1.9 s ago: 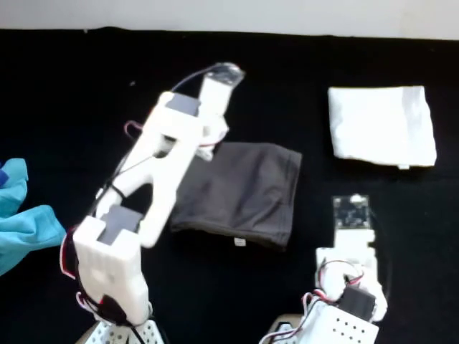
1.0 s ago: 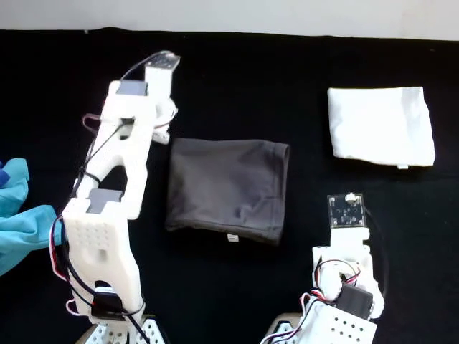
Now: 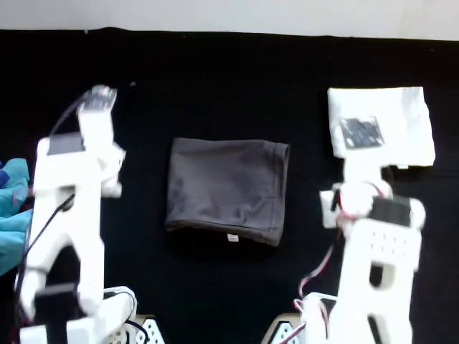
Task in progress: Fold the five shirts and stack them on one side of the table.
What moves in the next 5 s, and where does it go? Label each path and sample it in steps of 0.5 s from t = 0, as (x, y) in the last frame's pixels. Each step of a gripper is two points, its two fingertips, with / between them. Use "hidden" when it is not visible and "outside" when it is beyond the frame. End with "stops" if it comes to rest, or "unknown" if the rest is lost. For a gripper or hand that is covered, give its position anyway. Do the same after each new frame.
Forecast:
folded dark grey shirt: (227, 188) (227, 188) (229, 188) (229, 188) (229, 188) (229, 188) (229, 188) (261, 169) (337, 136) (371, 116) (377, 119)
left gripper: (115, 201)/(100, 202) (104, 240)/(94, 242) stops
right gripper: (334, 204)/(350, 203) (282, 165)/(298, 162) (278, 158)/(291, 155) (289, 140)/(311, 137) (275, 158)/(292, 155) (262, 175)/(273, 173) (252, 189)/(258, 187) (289, 160)/(296, 159) (360, 127)/(367, 128) (394, 115)/(400, 116) (404, 120)/(411, 122)

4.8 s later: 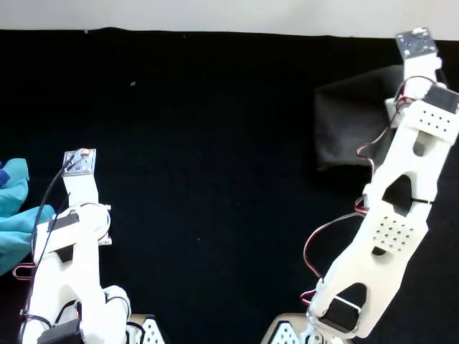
folded dark grey shirt: (375, 118) (380, 121) (384, 125) stops
left gripper: (104, 241)/(94, 243) (104, 241)/(94, 243) (104, 241)/(94, 243) (104, 241)/(94, 243) (104, 241)/(94, 243) (104, 241)/(94, 243) (104, 241)/(94, 243) (104, 241)/(94, 243) (104, 241)/(94, 243) (58, 230)/(40, 234) outside
right gripper: (402, 120)/(407, 122) (408, 120)/(415, 122) (414, 120)/(424, 123) (420, 116)/(434, 121) (421, 100)/(440, 105) (409, 113)/(431, 119) (362, 173)/(382, 177) (323, 228)/(338, 228) (315, 237)/(330, 237) (316, 232)/(331, 232) (316, 232)/(331, 232)

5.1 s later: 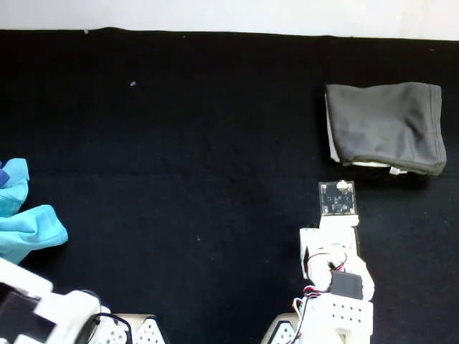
blue shirt with white logo: (2, 176) (3, 176) (5, 182) (75, 164) (142, 179) (152, 200) (149, 200) (148, 200) (148, 200) (147, 199) (151, 190)
left gripper: outside outside outside (87, 162)/(80, 159) (121, 191)/(114, 188) (111, 211)/(104, 210) (62, 229)/(40, 233) outside outside outside outside
right gripper: (316, 232)/(331, 232) (316, 232)/(331, 232) (316, 232)/(331, 232) (316, 232)/(331, 232) (316, 232)/(331, 232) (314, 233)/(330, 233) (299, 226)/(318, 222) (233, 212)/(253, 195) (149, 233)/(166, 207) (138, 217)/(149, 200) (173, 168)/(181, 160)

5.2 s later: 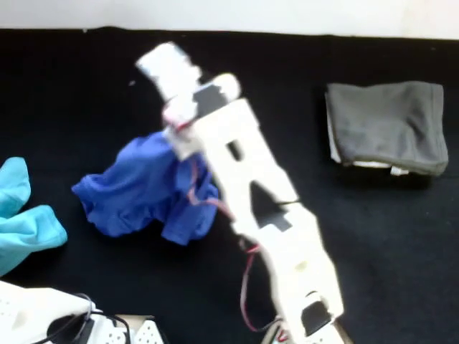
blue shirt with white logo: (153, 186) (244, 153) (265, 161) (271, 164) (271, 152) (271, 137) (271, 121) (256, 133) (237, 151) (225, 161) (224, 159)
turquoise shirt: (20, 220) (20, 220) (28, 216) stops
left gripper: outside (36, 234)/(1, 247) (102, 203)/(60, 205) (176, 202)/(141, 193) (174, 173)/(148, 164) (153, 135)/(136, 129) (132, 98)/(124, 94) (138, 101)/(120, 99) (151, 114)/(118, 113) (166, 133)/(129, 133) (184, 162)/(160, 160)
right gripper: (190, 146)/(196, 142) (316, 113)/(323, 111) (360, 124)/(367, 125) (377, 129)/(384, 131) (387, 122)/(394, 124) (396, 113)/(403, 116) (405, 104)/(413, 107) (384, 115)/(391, 117) (355, 130)/(362, 132) (337, 140)/(344, 142) (336, 141)/(344, 143)

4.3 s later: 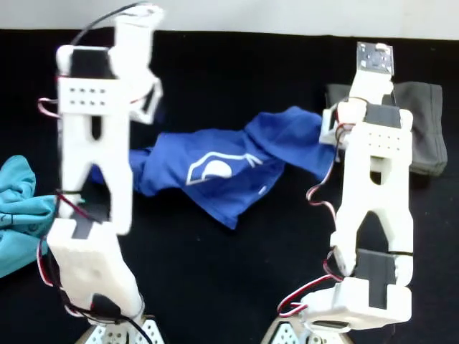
blue shirt with white logo: (225, 161) (224, 160) (223, 159) (219, 160) (205, 174) (191, 188) (187, 189) (186, 188) (196, 187) (212, 205) (212, 212)
left gripper: (158, 122)/(117, 122) (177, 150)/(148, 149) (195, 179)/(179, 177) (202, 201)/(195, 198) (160, 199)/(154, 196) (118, 196)/(112, 193) (110, 195)/(104, 192) stops
right gripper: (337, 140)/(344, 141) (337, 141)/(344, 142) (336, 142)/(343, 143) (331, 147)/(340, 148) (310, 171)/(327, 170) (288, 195)/(313, 192) (273, 204)/(293, 201) (259, 210)/(270, 207) (283, 209)/(289, 206) (302, 239)/(311, 236) (280, 224)/(307, 216)

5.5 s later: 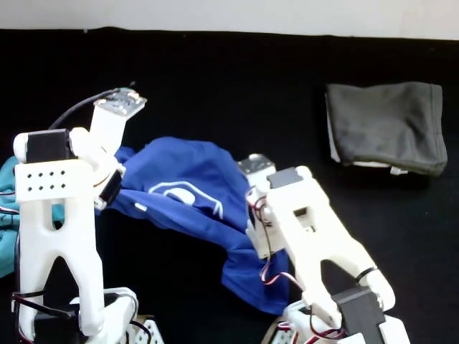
blue shirt with white logo: (211, 212) (211, 191) (209, 186) (206, 186) (204, 186) (204, 186) (205, 185) (209, 189) (210, 195) stops
left gripper: (110, 194)/(104, 191) (103, 183)/(97, 181) (103, 180)/(98, 177) (105, 178)/(99, 175) (106, 176)/(100, 173) (106, 176)/(100, 173) (107, 177)/(101, 175) (111, 189)/(105, 186) (116, 198)/(110, 195) (116, 194)/(110, 191) (116, 194)/(110, 191)
right gripper: (265, 244)/(280, 237) (313, 193)/(322, 192) (312, 196)/(322, 195) (300, 212)/(312, 210) (290, 223)/(304, 220) (290, 221)/(300, 218) (298, 210)/(305, 209) (315, 208)/(324, 208) (302, 232)/(319, 230) (284, 237)/(303, 233) (291, 247)/(303, 244)

